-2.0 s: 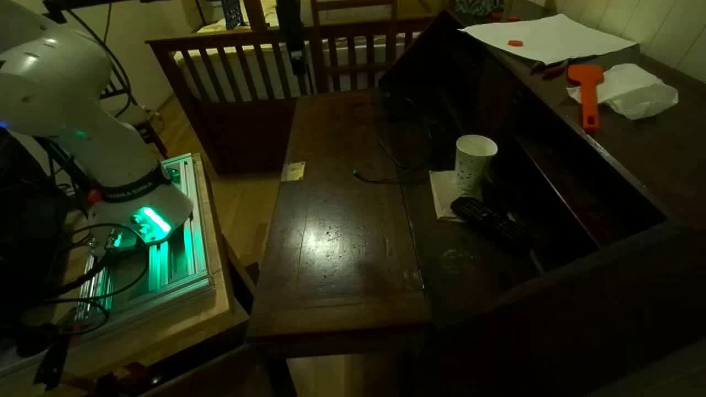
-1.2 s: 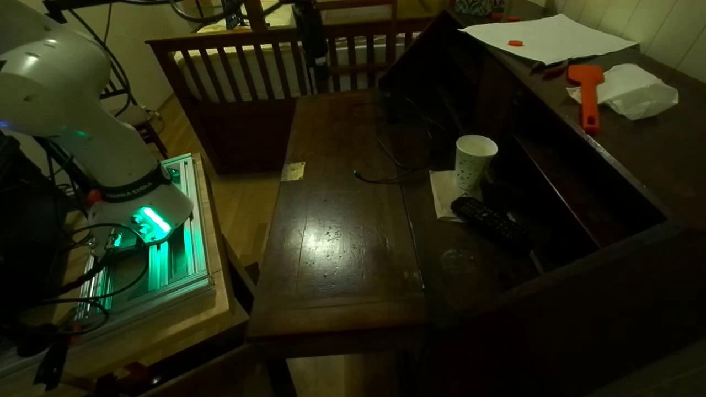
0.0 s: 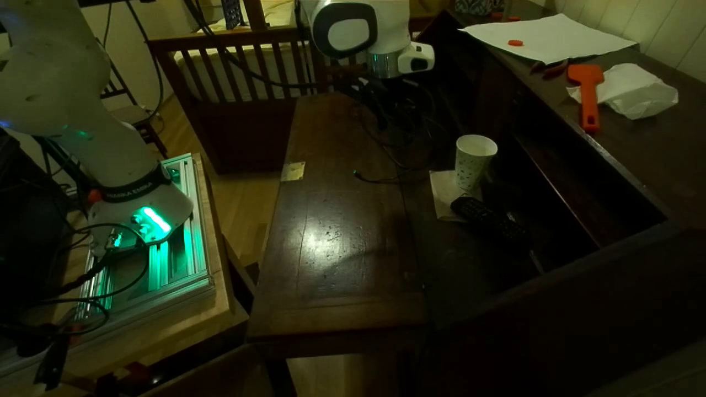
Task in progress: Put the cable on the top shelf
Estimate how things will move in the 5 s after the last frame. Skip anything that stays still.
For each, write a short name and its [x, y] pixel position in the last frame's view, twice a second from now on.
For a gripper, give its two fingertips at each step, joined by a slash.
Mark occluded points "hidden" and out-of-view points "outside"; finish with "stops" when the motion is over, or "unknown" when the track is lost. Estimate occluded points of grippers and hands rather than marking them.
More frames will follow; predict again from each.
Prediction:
black cable: [403, 139] [403, 139] [403, 139] [402, 132] [400, 125] [400, 118] [404, 108] [408, 101] [419, 90] [424, 84] [431, 75]
gripper: [409, 143]/[385, 130] [424, 160]/[402, 148] [425, 170]/[414, 163] [423, 164]/[421, 162] [420, 134]/[419, 133] [415, 53]/[413, 52] outside outside outside outside outside

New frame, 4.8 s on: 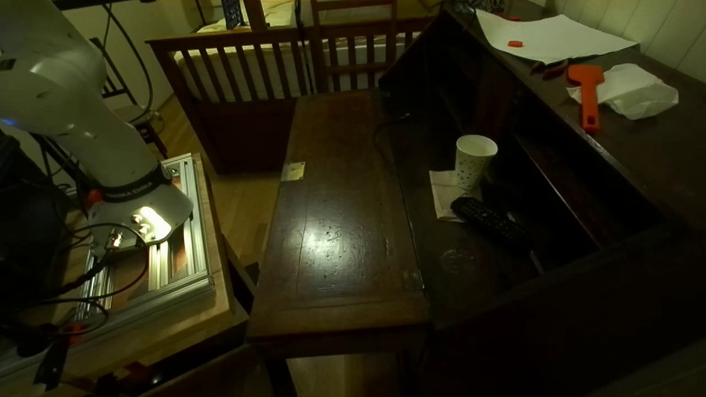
black cable: [428, 77] [435, 72] [443, 70] [453, 68] [467, 65] [478, 63] [484, 63] [489, 63] [491, 63] [496, 63] [502, 64]
white paper sheet: [549, 36] [548, 37] [548, 37] [548, 37] [547, 36] [541, 35] [529, 33] [521, 30] [517, 29] stops
small orange piece: [515, 43] [515, 43] [515, 43] [515, 43] [514, 41] [508, 39] [498, 36] [491, 34] [488, 32] stops

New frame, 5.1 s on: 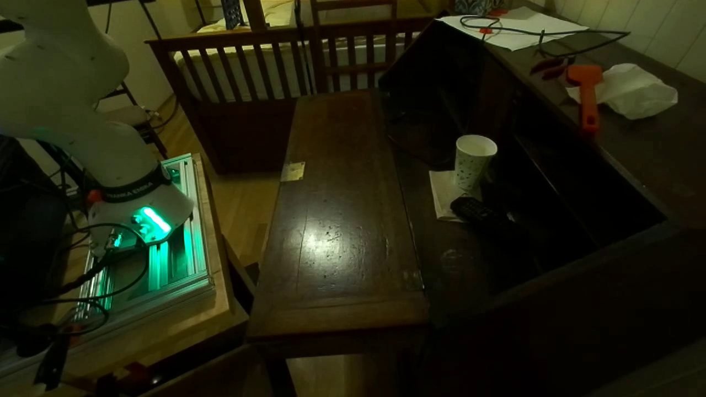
gripper: outside outside outside outside outside outside [394, 34]/[360, 34] [390, 58]/[359, 61] [391, 64]/[360, 67] [384, 105]/[356, 107] [383, 109]/[357, 113]

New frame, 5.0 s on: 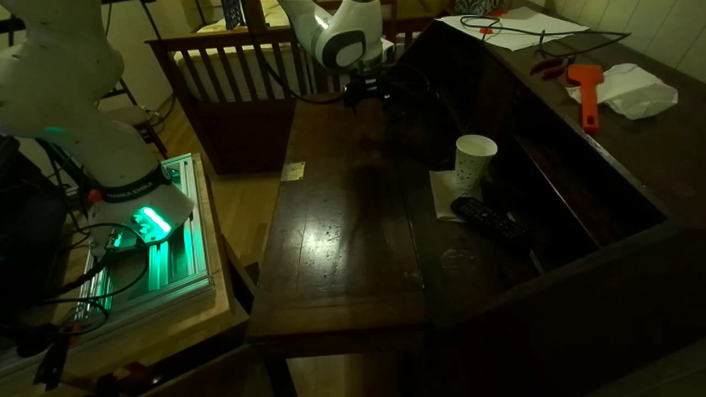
black cable: [503, 64] [503, 64] [503, 64] [503, 64] [502, 54] [504, 43] [508, 38] [524, 31] [534, 28] [541, 29] [548, 30]
gripper: [383, 109]/[357, 113] [393, 115]/[372, 119] [393, 124]/[378, 127] [388, 126]/[387, 126] [396, 70]/[394, 70] outside outside outside outside outside outside

